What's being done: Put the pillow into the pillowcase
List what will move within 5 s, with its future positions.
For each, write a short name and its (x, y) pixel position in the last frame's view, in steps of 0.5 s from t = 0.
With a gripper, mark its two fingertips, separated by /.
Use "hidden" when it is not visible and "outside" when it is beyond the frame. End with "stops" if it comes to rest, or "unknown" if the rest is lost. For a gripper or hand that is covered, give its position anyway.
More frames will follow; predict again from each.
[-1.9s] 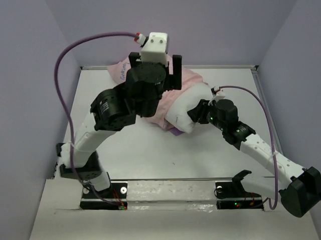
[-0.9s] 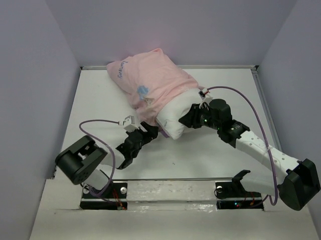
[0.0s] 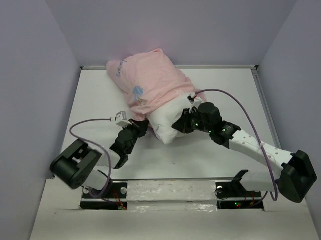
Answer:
white pillow: (156, 95) (149, 105) (144, 110) (142, 114) (142, 115) (142, 116) (143, 118) (153, 94) (164, 70) (159, 55) (160, 63)
pink and purple pillowcase: (149, 83) (142, 87) (141, 88) (145, 92) (146, 94) (146, 94) (148, 100) (158, 106) (169, 112) (161, 93) (160, 92)
robot's left gripper: (147, 120)/(147, 120) (121, 118)/(121, 118) (113, 115)/(113, 115) (107, 110)/(107, 110) (109, 110)/(109, 110) (109, 110)/(109, 110) (107, 100)/(107, 100) (99, 63)/(99, 63) (99, 45)/(99, 45) (84, 38)/(84, 38) (93, 46)/(93, 46)
robot's right gripper: (171, 126)/(171, 126) (154, 131)/(161, 124) (174, 124)/(179, 122) (170, 114)/(177, 108) (177, 127)/(184, 122) (173, 128)/(176, 125) (169, 128)/(169, 128) (205, 64)/(205, 64) (229, 35)/(229, 35) (243, 25)/(243, 25) (236, 38)/(236, 38)

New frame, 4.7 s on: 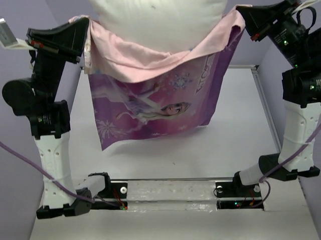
white pillow: (159, 50) (161, 67) (164, 65) (169, 68) (166, 60) (163, 58) (165, 58) (174, 52) (177, 66) (177, 61) (172, 70)
pink and purple pillowcase: (160, 83) (161, 94) (166, 93) (171, 96) (167, 83) (163, 87) (165, 79) (175, 66) (177, 74) (173, 73) (167, 79)
robot's left gripper: (83, 17)/(83, 17) (88, 11)/(88, 11) (76, 17)/(76, 17) (73, 1)/(73, 1) (80, 24)/(80, 24) (66, 25)/(66, 25) (79, 26)/(79, 26) (71, 13)/(71, 13) (84, 30)/(84, 30) (57, 10)/(57, 10) (57, 4)/(57, 4)
robot's right gripper: (241, 5)/(241, 5) (239, 5)/(239, 5) (255, 10)/(255, 10) outside (259, 5)/(259, 5) (275, 24)/(275, 24) (257, 24)/(257, 24) (296, 6)/(296, 6) (266, 19)/(266, 19) outside outside

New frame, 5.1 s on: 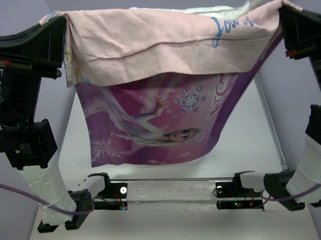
white pillow: (171, 73) (171, 68) (169, 68) (162, 51) (155, 48) (156, 103) (158, 103) (158, 103) (158, 103) (158, 103) (156, 101)
pink and purple pillowcase: (166, 80) (167, 74) (165, 75) (160, 58) (153, 53) (150, 102) stops
robot's left gripper: (62, 9)/(62, 9) (55, 8)/(55, 8) outside (90, 2)/(90, 2) (99, 29)/(99, 29) (133, 122)/(137, 123) (140, 114)/(145, 117) (180, 114)/(191, 121) (185, 109)/(195, 117) (188, 111)/(197, 118) (199, 113)/(207, 120)
robot's right gripper: (289, 1)/(289, 1) outside outside outside (224, 18)/(224, 18) (211, 101)/(211, 101) (221, 95)/(230, 97) (214, 125)/(215, 126) (207, 124)/(210, 126) (211, 122)/(211, 122) (220, 121)/(220, 121)

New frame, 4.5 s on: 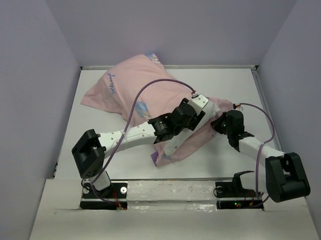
white pillow: (158, 103) (156, 101) (153, 99) (151, 98) stops
pink and purple pillowcase: (152, 106) (151, 104) (149, 102) stops
robot's left gripper: (188, 111)/(197, 118) (199, 113)/(207, 120) (191, 106)/(199, 111) (194, 108)/(201, 114) (198, 107)/(205, 113) (190, 104)/(197, 109) (193, 113)/(199, 118) (187, 95)/(199, 103) (146, 127)/(158, 129) (151, 132)/(163, 135) (153, 133)/(165, 136)
robot's right gripper: (211, 122)/(211, 122) (220, 121)/(220, 121) (213, 123)/(218, 125) (204, 120)/(206, 121) (212, 117)/(212, 117) (223, 122)/(223, 122) (222, 113)/(222, 113) (207, 124)/(211, 124) (185, 135)/(185, 135) (177, 141)/(184, 138) (175, 143)/(175, 143)

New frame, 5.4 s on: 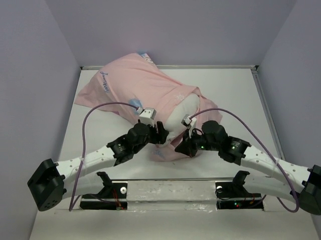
white pillow: (150, 97) (152, 98) (154, 99) (154, 99) (155, 100) (155, 100) (155, 99) (155, 100) (160, 105) (164, 107) (164, 107)
pink and purple pillowcase: (148, 103) (150, 106) (151, 107) (152, 107) (152, 107) (152, 107) (152, 107) (153, 107) (156, 111) (159, 116) (160, 116)
robot's left gripper: (157, 129)/(168, 131) (163, 128)/(173, 130) (152, 127)/(163, 129) (147, 114)/(159, 116) (161, 118)/(173, 123) (157, 118)/(170, 124) (169, 110)/(182, 116) (177, 100)/(182, 102) (182, 95)/(182, 95) (183, 100)/(192, 104) (190, 99)/(192, 101)
robot's right gripper: (174, 151)/(174, 151) (172, 147)/(172, 147) (159, 127)/(159, 127) (169, 124)/(177, 117) (198, 110)/(209, 109) (199, 110)/(203, 110) (201, 105)/(201, 105) (201, 103)/(201, 103) (193, 89)/(193, 89) (203, 96)/(208, 97) (209, 114)/(216, 115)

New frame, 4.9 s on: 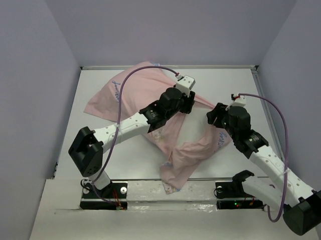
robot's left gripper: (187, 98)/(194, 102) (196, 102)/(196, 102) (199, 101)/(199, 101) (199, 100)/(199, 100) (197, 98)/(197, 98) (197, 98)/(197, 98) (197, 98)/(197, 98) (197, 98)/(197, 98) (197, 99)/(197, 99) (194, 99)/(194, 99) (195, 106)/(195, 106)
robot's right gripper: (208, 113)/(216, 114) (216, 114)/(216, 114) (206, 106)/(206, 106) (200, 98)/(201, 99) (197, 106)/(208, 105) (201, 125)/(202, 124) (195, 130)/(200, 130) (198, 131)/(198, 131) (193, 107)/(193, 107) (181, 108)/(181, 108) (191, 108)/(201, 108)

